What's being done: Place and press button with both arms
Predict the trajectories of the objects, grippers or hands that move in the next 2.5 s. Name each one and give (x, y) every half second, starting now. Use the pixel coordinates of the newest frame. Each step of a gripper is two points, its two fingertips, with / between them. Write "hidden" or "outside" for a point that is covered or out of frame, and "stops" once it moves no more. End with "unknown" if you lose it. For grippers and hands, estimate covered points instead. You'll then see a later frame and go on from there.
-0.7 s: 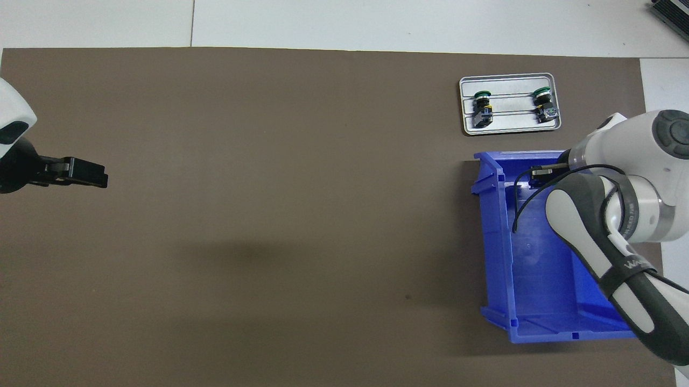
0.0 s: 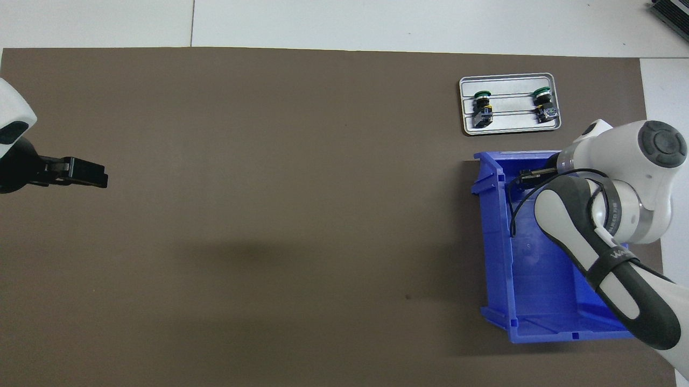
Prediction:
robot's right gripper: (538, 179)/(522, 181) (552, 176)/(519, 178) (579, 177)/(536, 173) (598, 165)/(546, 157) (620, 164)/(562, 156) (620, 170)/(562, 162)

